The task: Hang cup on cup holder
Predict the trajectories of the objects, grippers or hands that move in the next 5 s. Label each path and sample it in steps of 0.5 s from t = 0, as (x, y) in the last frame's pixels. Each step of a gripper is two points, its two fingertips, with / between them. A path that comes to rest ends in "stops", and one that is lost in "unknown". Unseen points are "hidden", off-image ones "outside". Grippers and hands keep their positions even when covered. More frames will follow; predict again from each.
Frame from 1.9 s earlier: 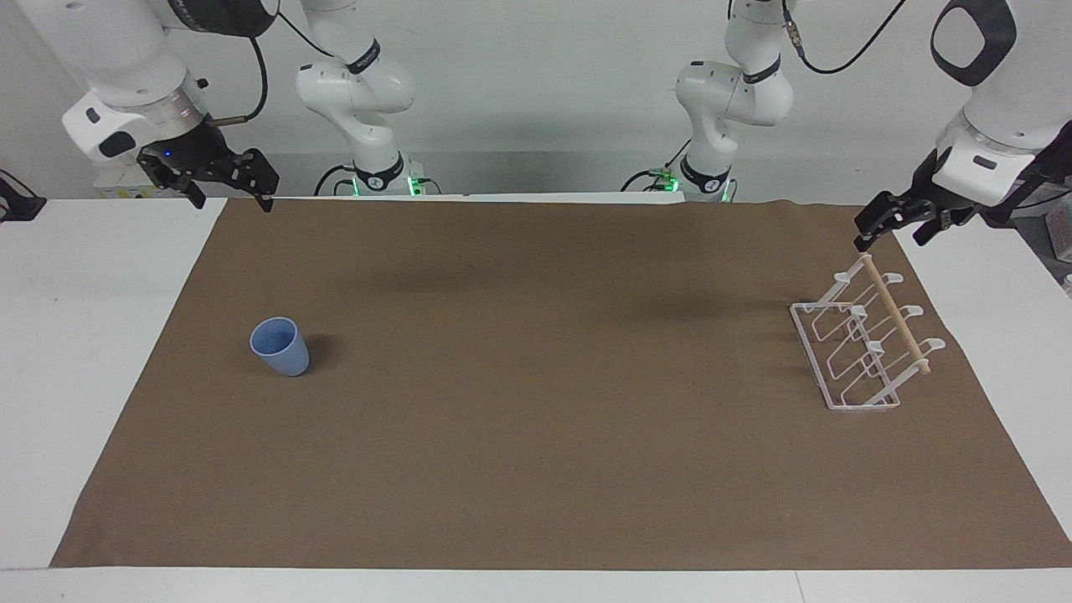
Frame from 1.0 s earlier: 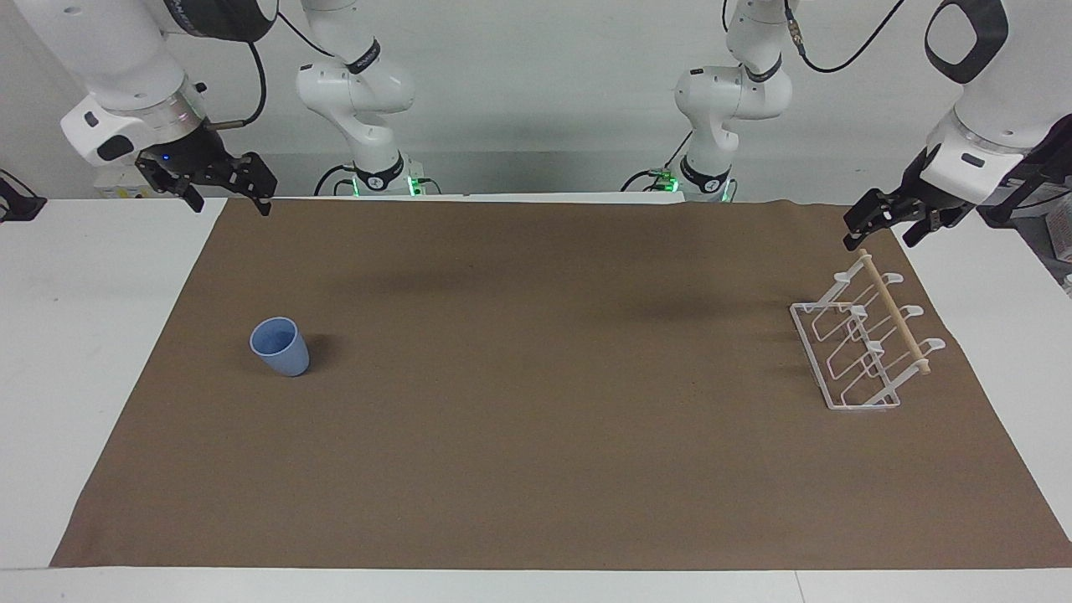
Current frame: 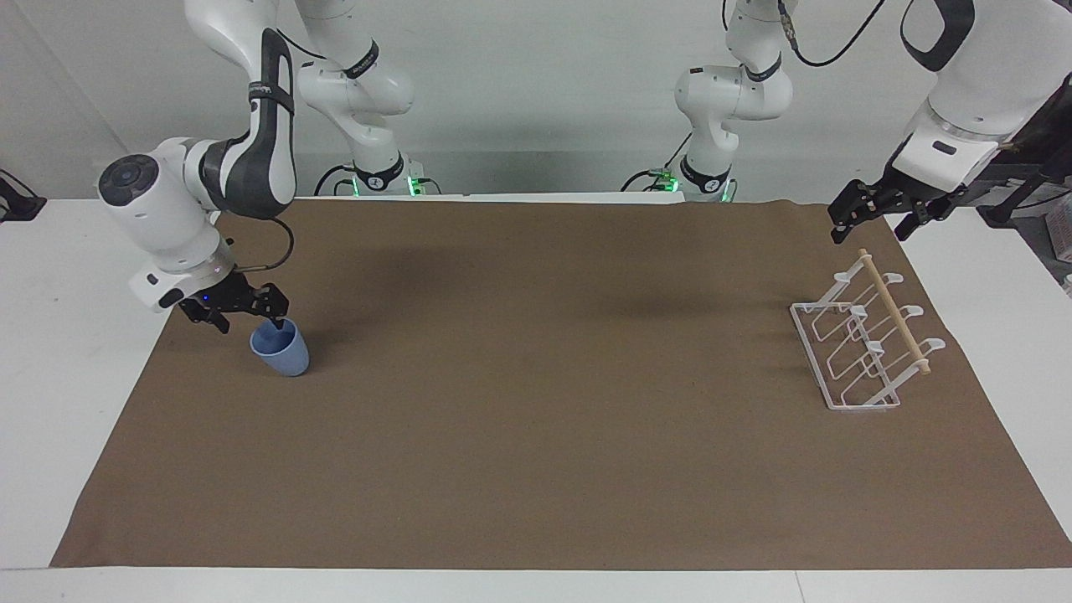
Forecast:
blue plastic cup: (280, 345) (280, 345) (280, 343) (290, 323) (358, 262) (460, 240) (553, 237) (593, 254) (595, 263) stops
robot's left gripper: (840, 237)/(899, 234) (840, 235)/(899, 232) (844, 235)/(903, 232) (865, 235)/(922, 229) (863, 234)/(921, 231) (862, 234)/(920, 230) (842, 238)/(894, 227) (702, 253)/(718, 224) (656, 276)/(655, 237) (613, 276)/(616, 236) (608, 294)/(610, 253)
robot's right gripper: (231, 330)/(281, 326) (240, 346)/(281, 342) (258, 348)/(263, 347) (260, 328)/(262, 327) (333, 273)/(335, 271) (453, 237)/(455, 236) (549, 235)/(551, 235) (569, 258)/(571, 258) (575, 259)/(576, 260) stops

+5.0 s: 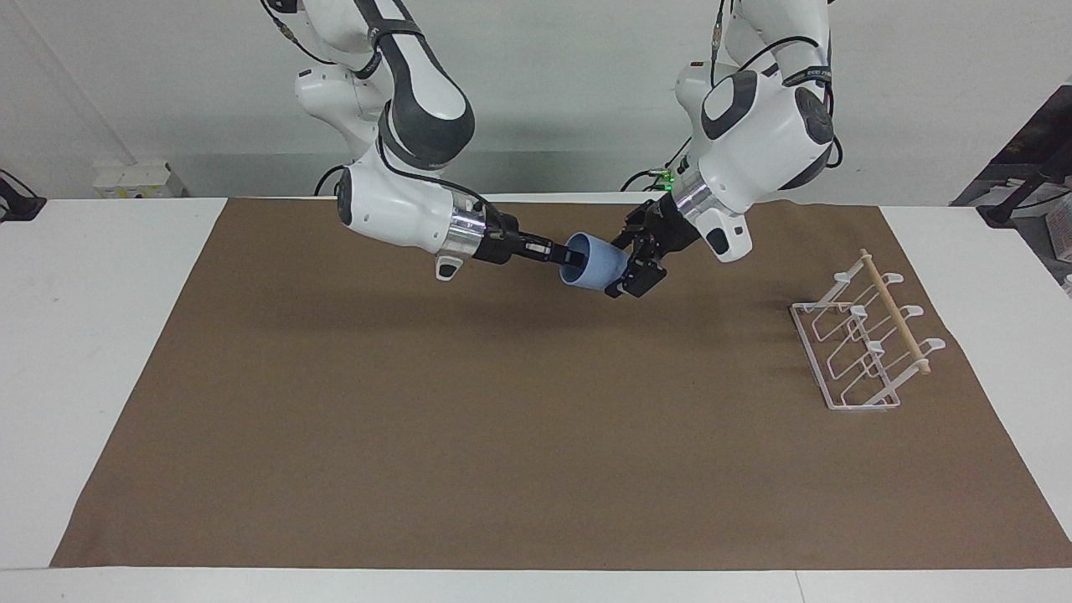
blue plastic cup: (598, 263) (596, 263) (596, 263) (613, 270) (741, 285) (866, 310) (932, 347) (920, 347) (910, 342) (907, 347) (894, 352)
robot's left gripper: (610, 293)/(611, 252) (597, 293)/(598, 258) (598, 293)/(598, 258) (620, 298)/(618, 262) (740, 313)/(736, 276) (925, 321)/(915, 280) (934, 376)/(934, 331) (922, 374)/(921, 329) (912, 371)/(912, 326) (910, 375)/(910, 331) (898, 377)/(899, 336)
robot's right gripper: (580, 259)/(581, 260) (579, 261)/(580, 261) (579, 260)/(582, 261) (549, 255)/(572, 257) (414, 274)/(458, 273) (239, 231)/(292, 239) (218, 197)/(279, 203) (218, 195)/(279, 201) (196, 194)/(256, 200) stops

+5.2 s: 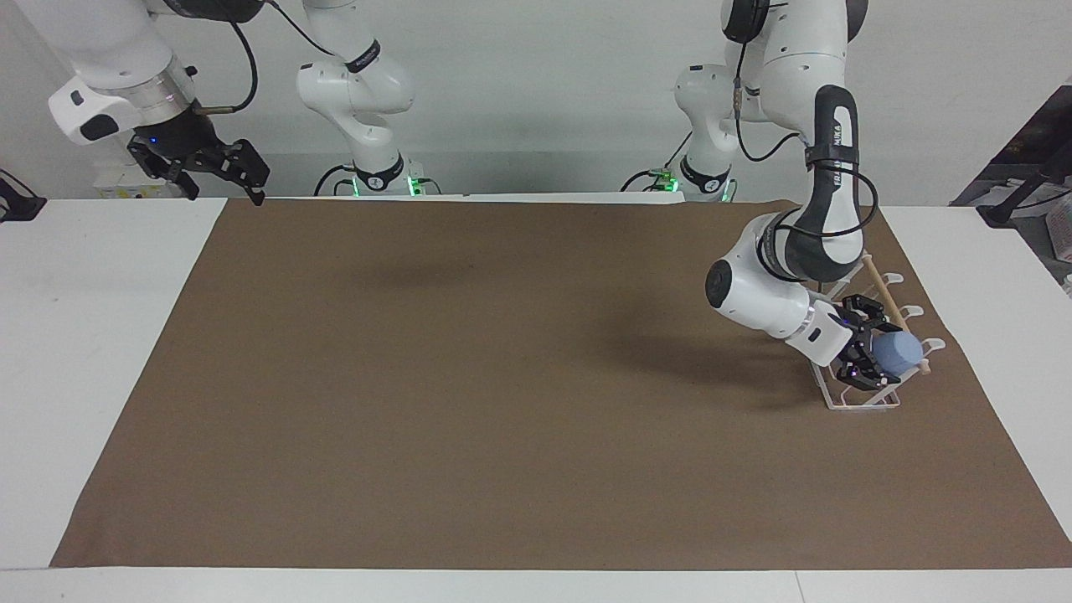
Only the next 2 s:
blue plastic cup: (889, 353) (854, 367) stops
robot's left gripper: (897, 379)/(898, 333) (921, 358)/(924, 304) (916, 324)/(932, 269) (860, 302)/(891, 262) (839, 267)/(896, 260)

